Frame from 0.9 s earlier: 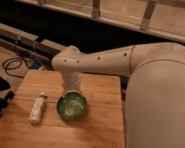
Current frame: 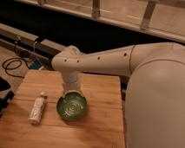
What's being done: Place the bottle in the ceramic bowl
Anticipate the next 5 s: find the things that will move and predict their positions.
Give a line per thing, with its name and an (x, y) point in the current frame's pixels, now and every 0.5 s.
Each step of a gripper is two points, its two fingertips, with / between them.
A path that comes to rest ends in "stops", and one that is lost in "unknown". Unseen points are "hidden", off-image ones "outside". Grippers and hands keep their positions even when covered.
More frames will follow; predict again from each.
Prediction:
robot's right gripper: (65, 97)/(83, 95) (65, 97)/(83, 95) (65, 97)/(83, 95) (62, 97)/(80, 95) (39, 100)/(58, 96) (31, 103)/(51, 97) (25, 107)/(45, 100) (18, 112)/(37, 104) (25, 109)/(43, 102) (25, 111)/(42, 105) (30, 112)/(46, 107)

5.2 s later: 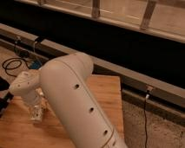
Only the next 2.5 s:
small white plastic bottle: (38, 109) (35, 108) (38, 97) (55, 92) (71, 99) (71, 99)
robot's right gripper: (32, 113)/(44, 108) (34, 110)/(36, 110) (38, 97)/(39, 97) (56, 91)/(57, 90) (71, 95)/(72, 95) (67, 97)/(77, 95)

